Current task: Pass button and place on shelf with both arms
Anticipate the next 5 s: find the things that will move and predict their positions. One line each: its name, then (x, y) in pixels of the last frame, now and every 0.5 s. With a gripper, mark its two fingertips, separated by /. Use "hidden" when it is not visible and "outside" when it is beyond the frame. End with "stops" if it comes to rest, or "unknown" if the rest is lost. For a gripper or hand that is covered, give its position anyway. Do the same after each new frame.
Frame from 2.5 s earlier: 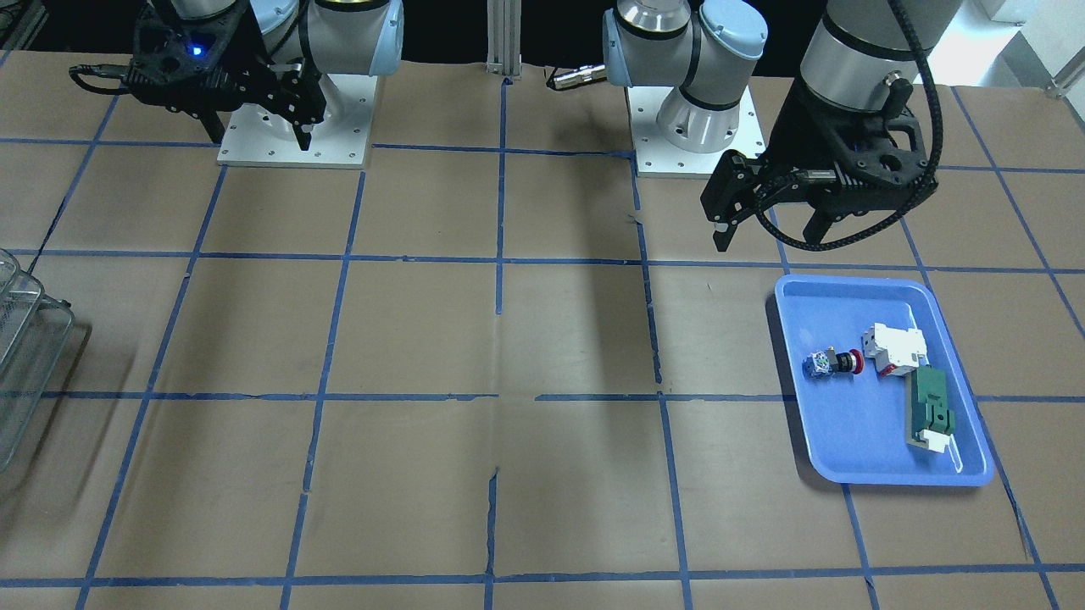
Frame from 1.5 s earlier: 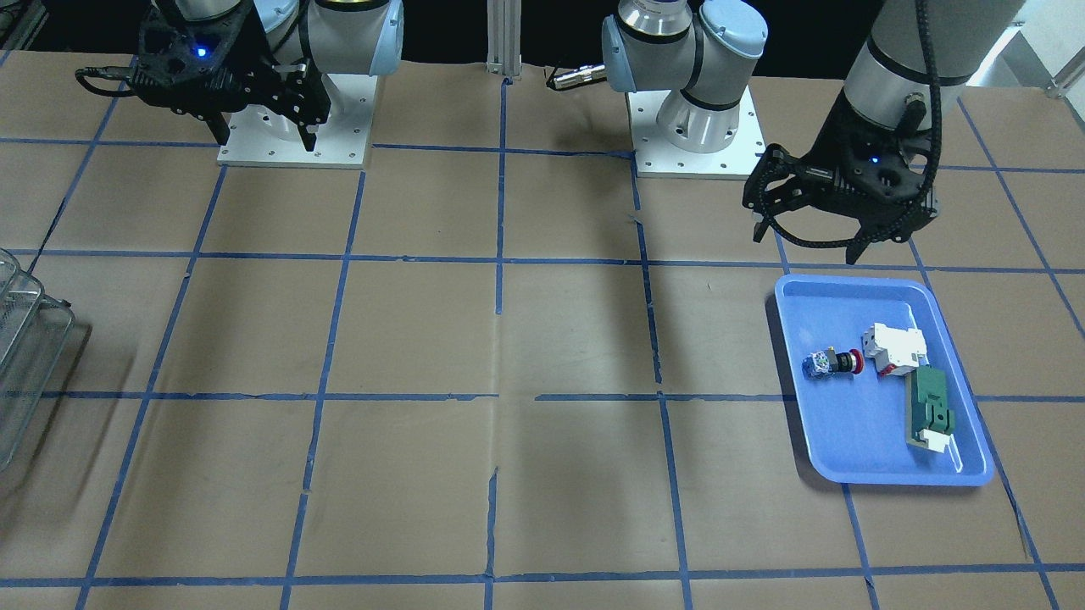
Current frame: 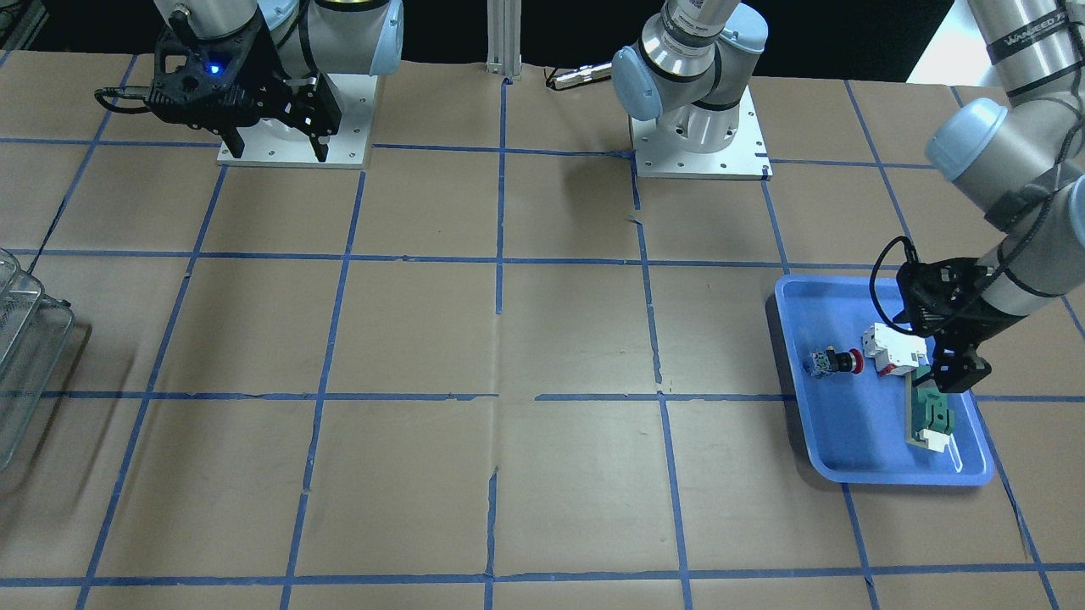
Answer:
red push button: (834, 363) (834, 363) (834, 363) (834, 363) (833, 371) (779, 365) (623, 331) (533, 294) (474, 256) (414, 219) (396, 209)
robot's left gripper: (916, 383)/(896, 324) (874, 398)/(858, 345) (854, 397)/(838, 346) (851, 384)/(844, 360) (868, 391)/(859, 367) (805, 400)/(795, 373) (656, 367)/(648, 338) (510, 301)/(506, 273) (433, 245)/(433, 218) (416, 240)/(418, 213) (414, 242)/(415, 215)
robot's right gripper: (320, 162)/(244, 159) (320, 164)/(243, 160) (320, 165)/(243, 161) (318, 167)/(241, 166) (330, 169)/(253, 173) (292, 175)/(212, 197) (265, 172)/(193, 219) (288, 178)/(230, 238) (306, 199)/(262, 265) (321, 201)/(287, 270) (343, 194)/(314, 262)

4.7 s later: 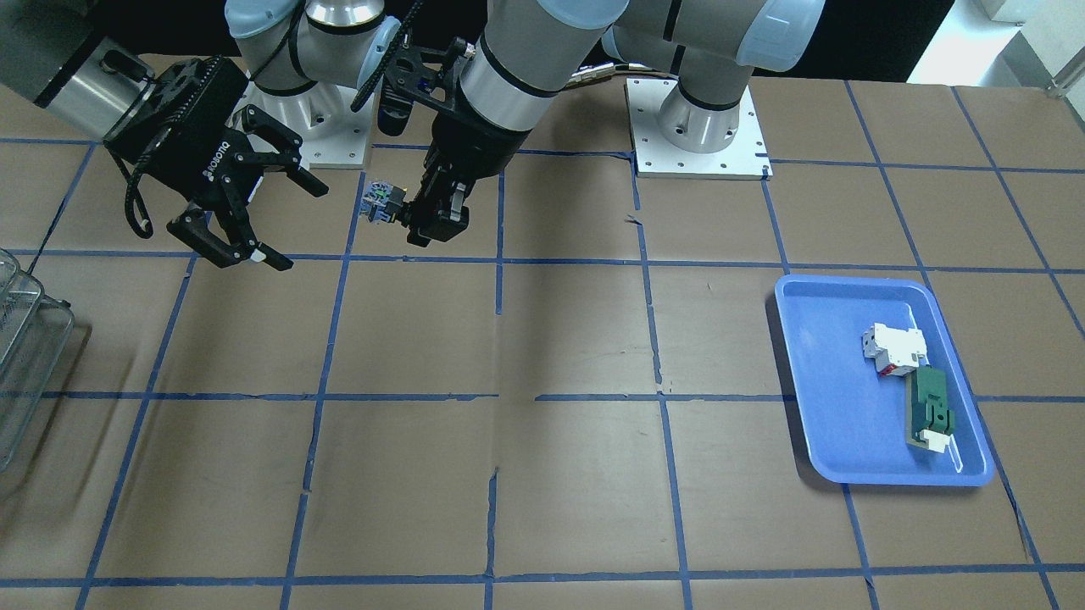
robot's left gripper: (414, 241)/(416, 215) (415, 244)/(416, 217) (418, 248)/(416, 220) (418, 249)/(416, 221) (418, 248)/(416, 220) (418, 247)/(416, 218) (418, 240)/(416, 212) (417, 237)/(415, 209) (419, 243)/(416, 204) (432, 251)/(426, 187) (525, 274)/(501, 213)
robot's right gripper: (324, 200)/(291, 269) (354, 189)/(327, 257) (378, 179)/(357, 247) (384, 180)/(365, 247) (393, 181)/(377, 247) (398, 181)/(384, 245) (401, 189)/(390, 240) (402, 201)/(395, 231) (400, 202)/(393, 231) (395, 205)/(388, 234) (291, 237)/(276, 266)

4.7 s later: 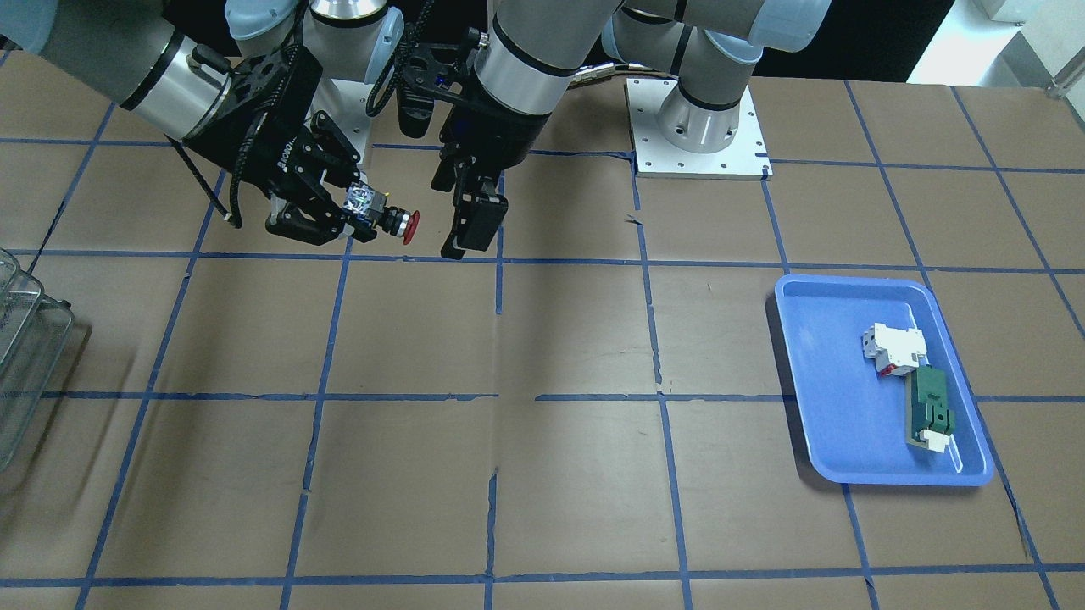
robot's left gripper: (452, 256)/(442, 194) (572, 283)/(540, 225) (700, 279)/(636, 234) (752, 243)/(675, 220) (766, 221)/(686, 214) (763, 224)/(684, 217) (768, 228)/(688, 222) (781, 239)/(700, 235) stops
robot's right gripper: (381, 212)/(373, 241) (223, 245)/(202, 273) (11, 223)/outside outside outside outside outside outside (22, 227)/outside (233, 205)/(146, 212) (305, 156)/(225, 156)

